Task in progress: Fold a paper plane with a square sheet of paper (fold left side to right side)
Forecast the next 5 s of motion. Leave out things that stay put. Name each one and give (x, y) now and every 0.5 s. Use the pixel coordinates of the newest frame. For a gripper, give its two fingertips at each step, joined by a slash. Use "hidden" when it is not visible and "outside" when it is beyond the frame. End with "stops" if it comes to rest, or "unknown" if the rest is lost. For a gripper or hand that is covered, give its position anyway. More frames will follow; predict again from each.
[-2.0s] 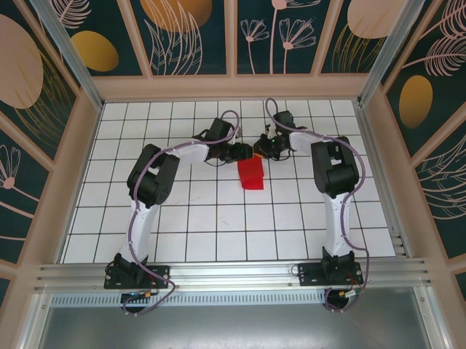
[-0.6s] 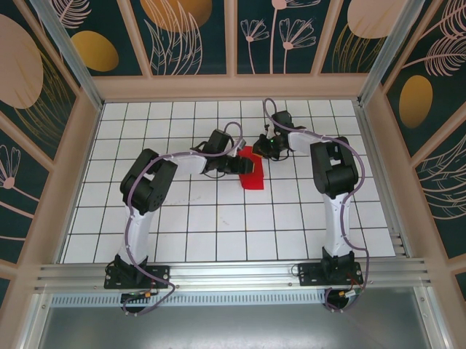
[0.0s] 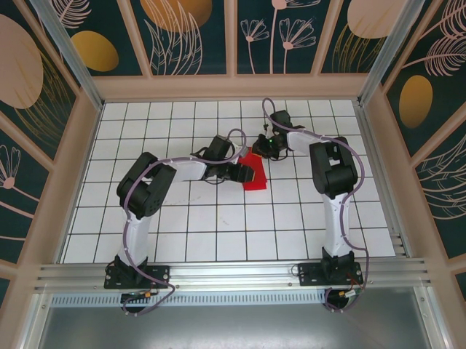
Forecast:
robot's left gripper: (245, 176)/(253, 177) (247, 184)/(255, 186) (244, 190)/(252, 193) (241, 183)/(248, 185) (238, 172)/(245, 171) (242, 173)/(249, 172) (236, 168)/(244, 169) (250, 180)/(261, 190) (251, 175)/(264, 186) (256, 180)/(260, 183) (259, 183)/(259, 184)
robot's right gripper: (253, 153)/(255, 154) (253, 153)/(254, 154) (253, 153)/(254, 154) (250, 151)/(254, 153) (261, 151)/(271, 155) (258, 165)/(267, 170) (256, 163)/(258, 165) (256, 164)/(256, 165) (254, 166)/(255, 166) (254, 165)/(256, 166) (257, 153)/(267, 161)

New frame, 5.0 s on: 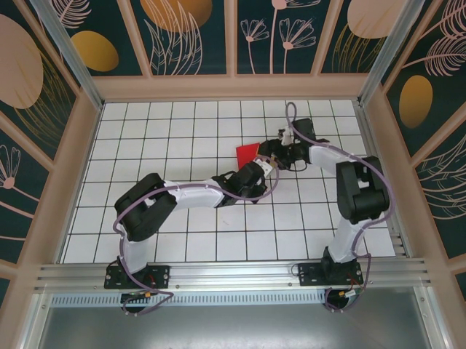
robot's left gripper: (259, 183)/(259, 184) (251, 176)/(251, 176) (247, 177)/(247, 177) (242, 176)/(242, 176) (241, 173)/(241, 173) stops
robot's right gripper: (257, 154)/(266, 161) (271, 172)/(273, 174) (261, 186)/(262, 187) stops

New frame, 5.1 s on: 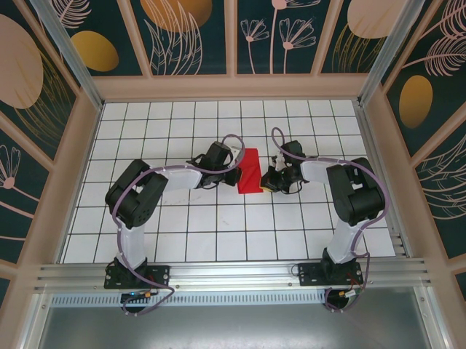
robot's right gripper: (261, 187)/(261, 187) (260, 186)/(261, 187) (260, 186)/(261, 187) (260, 186)/(261, 187) (260, 186)/(261, 187) (260, 186)/(261, 187) (260, 186)/(260, 187) (260, 186)/(260, 187) (258, 180)/(261, 182) (247, 168)/(249, 168) (249, 171)/(251, 172)

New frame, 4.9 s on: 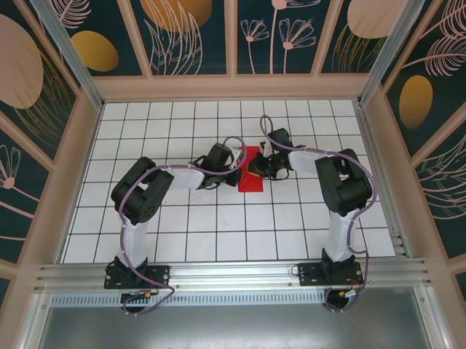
robot's left gripper: (239, 175)/(240, 175) (239, 173)/(240, 173) (239, 172)/(240, 173) (237, 164)/(244, 167) (245, 182)/(251, 184) (245, 183)/(250, 186) (242, 187)/(248, 189) (238, 192)/(242, 194) (244, 180)/(249, 181) (241, 186)/(244, 187) (241, 187)/(242, 188)

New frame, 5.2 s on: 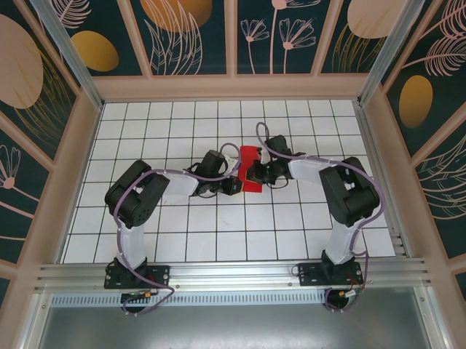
robot's left gripper: (241, 187)/(242, 188) (241, 187)/(241, 187) (241, 187)/(241, 187) (241, 187)/(241, 187) (240, 188)/(243, 189) (252, 174)/(255, 175) (247, 182)/(249, 183) (239, 189)/(242, 190) (227, 184)/(232, 185) (235, 170)/(241, 170) (239, 169)/(240, 169)
robot's right gripper: (247, 178)/(247, 178) (245, 181)/(246, 182) (249, 176)/(249, 176) (257, 170)/(257, 170) (259, 169)/(260, 169) (259, 168)/(260, 169) (259, 168)/(260, 169) (259, 168)/(260, 168) (256, 164)/(261, 166) (263, 158)/(274, 162) (256, 167)/(265, 173)

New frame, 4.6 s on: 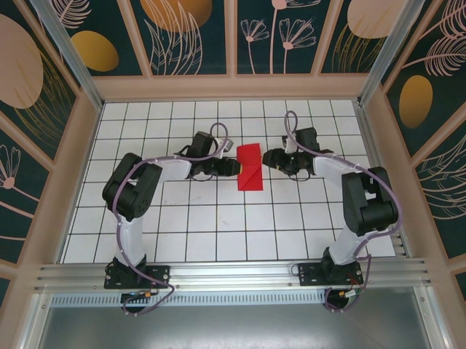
red paper sheet: (250, 168) (250, 168) (249, 168) (249, 154) (248, 127) (244, 121) (238, 123) (228, 143) (220, 162) (231, 170) (231, 171)
robot's left gripper: (236, 170)/(241, 170) (239, 169)/(240, 169) (236, 171)/(236, 171) (225, 168)/(236, 167) (221, 138)/(230, 136) (232, 139)/(235, 139) (232, 141)/(233, 141) (222, 150)/(223, 150) (220, 173)/(220, 173) (232, 178)/(242, 182) (206, 150)/(222, 148)
robot's right gripper: (263, 161)/(273, 166) (256, 168)/(265, 173) (251, 164)/(259, 170) (250, 165)/(251, 165) (258, 129)/(258, 129) (241, 124)/(241, 124) (243, 125)/(244, 126) (306, 129)/(321, 137) (322, 151)/(339, 159) (317, 155)/(334, 163) (269, 157)/(286, 164)

